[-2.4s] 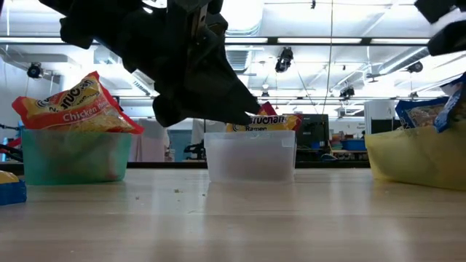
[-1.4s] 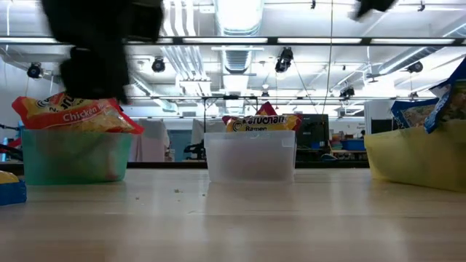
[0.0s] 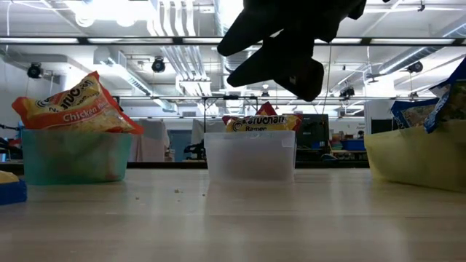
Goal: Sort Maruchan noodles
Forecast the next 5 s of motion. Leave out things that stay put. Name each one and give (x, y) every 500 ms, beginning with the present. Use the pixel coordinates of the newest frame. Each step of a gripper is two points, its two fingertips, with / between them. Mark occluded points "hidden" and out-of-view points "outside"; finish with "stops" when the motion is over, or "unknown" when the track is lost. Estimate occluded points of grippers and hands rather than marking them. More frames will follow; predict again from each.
blue soy sauce ramen packet: (3, 189) (32, 186) (81, 180) (142, 172) (175, 172) (181, 172) (188, 172) (200, 172) (223, 173) (229, 174) (236, 171)
robot's left gripper: outside outside (78, 190)/(72, 188) (172, 180)/(173, 179) (179, 124)/(181, 118) (112, 132)/(121, 117) (106, 186)/(119, 169) (126, 195)/(139, 178) (156, 201)/(168, 187) (167, 195)/(178, 181) (164, 192)/(173, 179)
robot's right gripper: (228, 51)/(235, 76) (232, 56)/(239, 81) (251, 87)/(262, 114) (259, 94)/(273, 126) (275, 119)/(288, 146) (276, 134)/(288, 161) (266, 137)/(280, 162) (248, 160)/(265, 185) (246, 156)/(262, 182) (247, 160)/(255, 174) (254, 165)/(255, 168)

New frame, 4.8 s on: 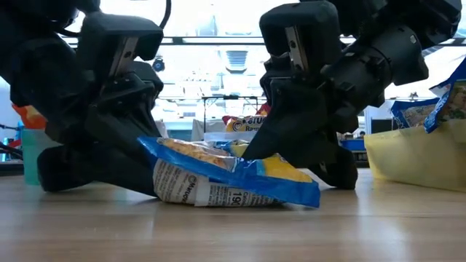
blue soy sauce ramen packet: (229, 173) (246, 167) (283, 124) (322, 87) (366, 84) (405, 106) (411, 98) (422, 108) (421, 100) (421, 93) (422, 93)
robot's left gripper: (167, 195)/(177, 182) (158, 170)/(163, 153) (122, 190)/(125, 179) (136, 187)/(141, 180) (149, 179)/(155, 173) (155, 177)/(160, 172) (160, 176)/(166, 171) stops
robot's right gripper: (251, 163)/(254, 169) (263, 167)/(263, 167) (278, 92)/(278, 92) (328, 66)/(328, 66) (366, 65)/(366, 65) (414, 92)/(414, 92) (424, 77)/(424, 77) (453, 88)/(453, 88) (453, 92)/(449, 92) outside outside

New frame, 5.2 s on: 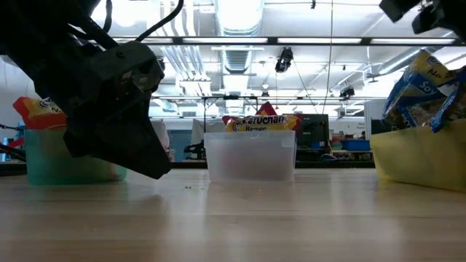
blue soy sauce ramen packet: (422, 93) (420, 103) (419, 103) (419, 103) (419, 103) (419, 103) (412, 105) (400, 108) stops
orange chicken ramen packet: hidden hidden hidden hidden hidden hidden (460, 145) (455, 148) (453, 150) (448, 156) (443, 161)
blue soy sauce ramen packet: (459, 106) (459, 106) (459, 106) (459, 106) (459, 106) (459, 106) (451, 104) (438, 100) stops
robot's left gripper: (161, 175)/(168, 170) (162, 174)/(168, 169) (179, 158)/(185, 150) (204, 107)/(207, 92) (205, 127)/(207, 115) (205, 127)/(207, 115) (205, 127)/(208, 115) (213, 115)/(216, 101) (279, 120)/(289, 97) (300, 108)/(312, 83) (293, 121)/(305, 98)
robot's right gripper: outside (450, 42)/(446, 46) outside outside outside outside outside outside outside outside outside

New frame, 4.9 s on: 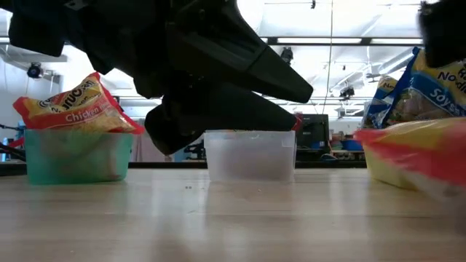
orange chicken ramen packet: (444, 160) (437, 169) (437, 169) (439, 167) (445, 160) (430, 162) (416, 163) (391, 162) (326, 148) (233, 90) (170, 80)
blue soy sauce ramen packet: (438, 100) (427, 100) stops
robot's left gripper: (293, 121)/(305, 97) (287, 141)/(298, 117) (308, 129)/(321, 94) (347, 141)/(374, 82) (385, 163)/(423, 98) (378, 170)/(415, 110) (369, 179)/(391, 148) (368, 165)/(368, 164) (293, 122)/(293, 122) (216, 56)/(216, 56) (164, 28)/(164, 28)

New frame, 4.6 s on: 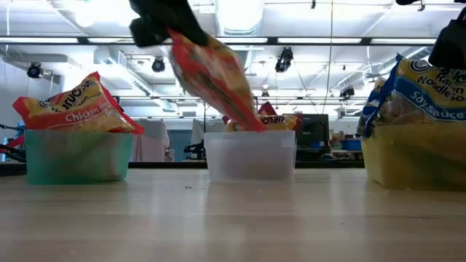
orange chicken ramen packet: (214, 79) (159, 80) (108, 83) (81, 104) (71, 125) (73, 131) stops
green plastic bin: (78, 156) (78, 156) (78, 156) (78, 156) (82, 156) (87, 156) stops
orange chicken ramen packet: (79, 115) (79, 115) (79, 115) (79, 115) (83, 115) (87, 114) stops
robot's left gripper: (204, 46)/(204, 46) (152, 37)/(152, 37) (108, 55)/(108, 55) (79, 81)/(79, 81) (71, 112)/(71, 112) (71, 117)/(71, 117) (73, 102)/(75, 105) (87, 79)/(91, 83) (148, 49)/(153, 46) (167, 54)/(172, 49) (175, 53)/(181, 50)
robot's right gripper: outside outside outside/(461, 80) outside/(455, 80) outside/(451, 80) (456, 62)/(438, 80) (457, 62)/(438, 80) (456, 61)/(438, 79) (454, 51)/(442, 73) outside outside

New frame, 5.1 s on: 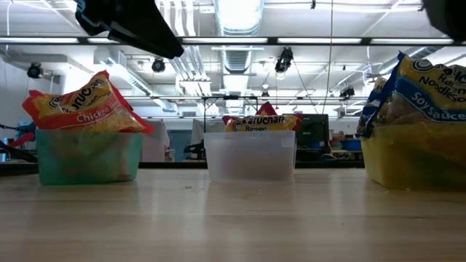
dark red ramen packet: hidden hidden hidden hidden (465, 159) (459, 166) (459, 166) (453, 165) (441, 163) (430, 163) (411, 163)
robot's left gripper: (174, 54)/(180, 52) (176, 50)/(182, 48) (176, 49)/(182, 46) (176, 49)/(182, 46) (176, 49)/(182, 46) (187, 49)/(194, 43) (249, 39)/(257, 22) (303, 50)/(317, 27) (320, 73)/(334, 54) (341, 120)/(356, 104) (339, 137)/(353, 122)

